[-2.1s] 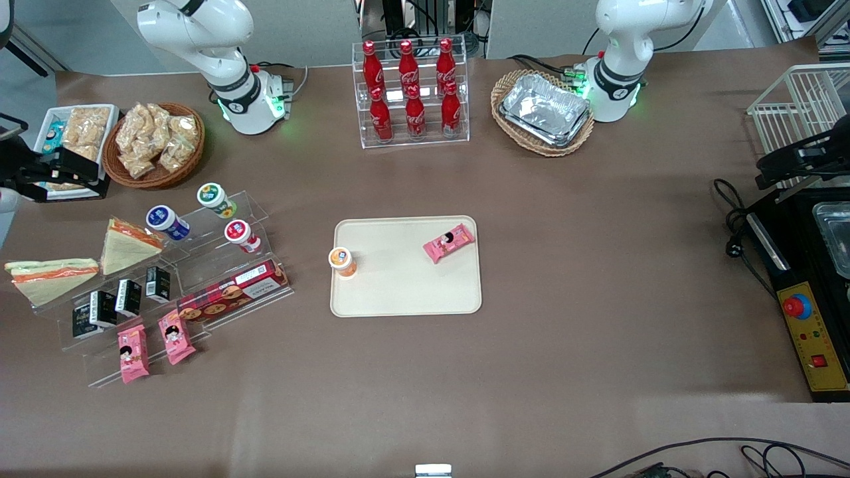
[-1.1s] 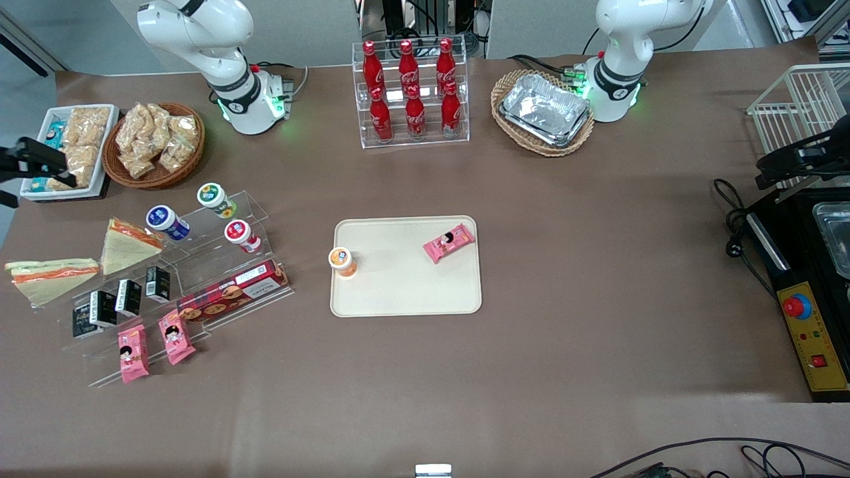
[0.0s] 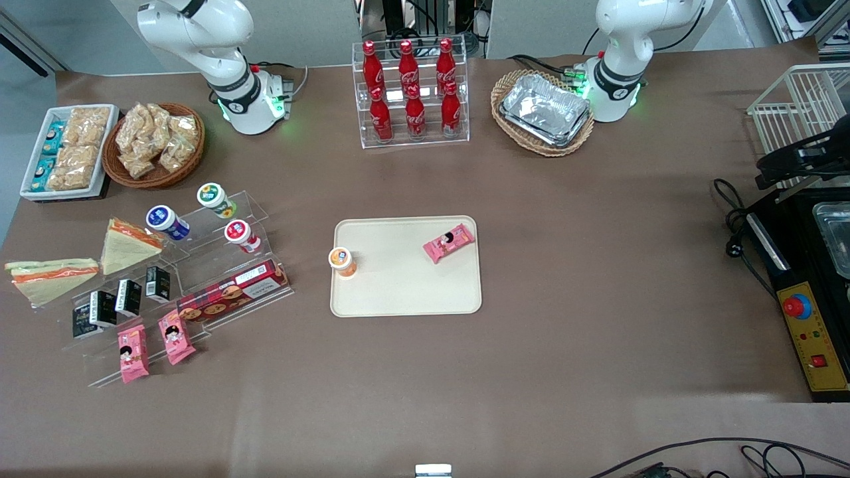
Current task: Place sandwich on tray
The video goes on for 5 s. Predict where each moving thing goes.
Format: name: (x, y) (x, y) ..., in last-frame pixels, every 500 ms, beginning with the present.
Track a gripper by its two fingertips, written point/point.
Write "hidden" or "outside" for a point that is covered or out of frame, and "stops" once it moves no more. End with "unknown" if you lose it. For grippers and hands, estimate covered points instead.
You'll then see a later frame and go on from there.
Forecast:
left gripper: outside outside outside outside outside outside outside outside (17, 260)/(16, 300) (23, 268)/(24, 297) (29, 276)/(33, 293)

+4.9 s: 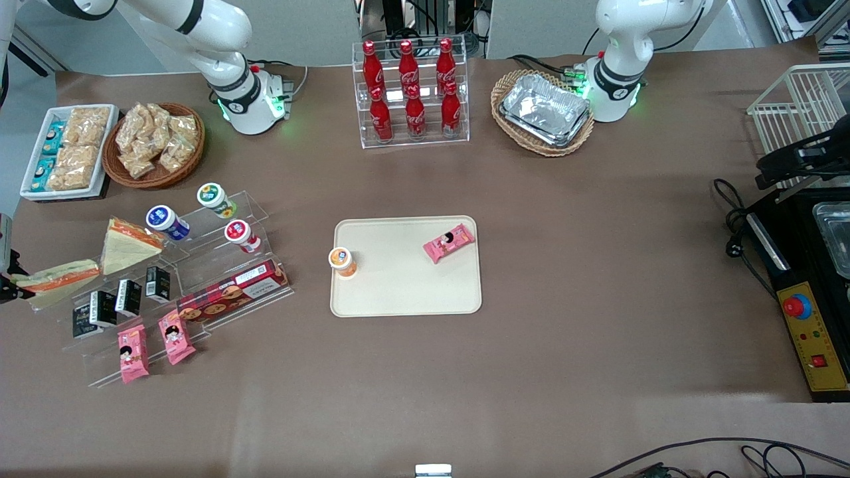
wrapped triangular sandwich: (57, 281) (40, 282) (35, 282) (78, 290) (152, 294) (230, 290) (310, 292) (387, 291) (407, 287) (411, 283) (416, 276)
left gripper: (29, 276)/(33, 293) outside outside (40, 283)/(39, 300) (122, 285)/(115, 302) (211, 279)/(200, 300) (300, 281)/(287, 302) (390, 280)/(378, 301) (414, 278)/(402, 298) (421, 275)/(404, 295) (433, 269)/(399, 288)

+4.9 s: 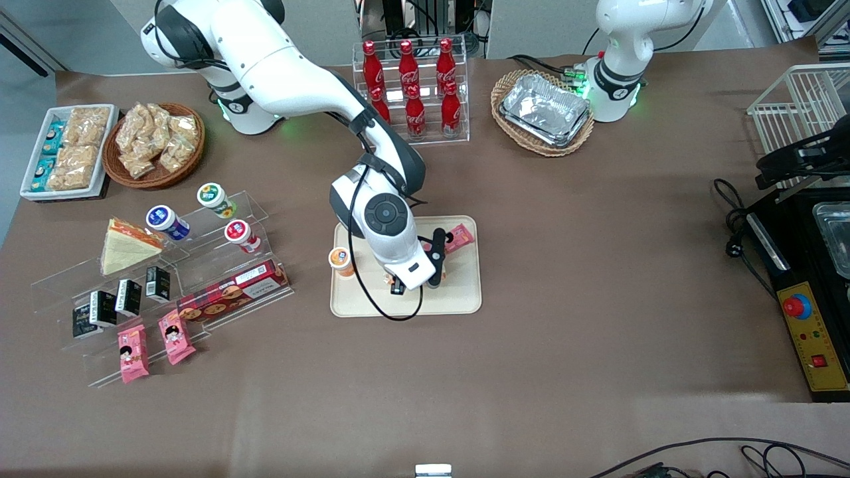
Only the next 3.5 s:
left gripper: (433, 270)/(400, 288) (430, 269)/(394, 290) (428, 267)/(389, 291) (408, 264)/(368, 290) (357, 246)/(316, 276) (290, 219)/(243, 253) (212, 212)/(159, 241) (134, 205)/(75, 230)

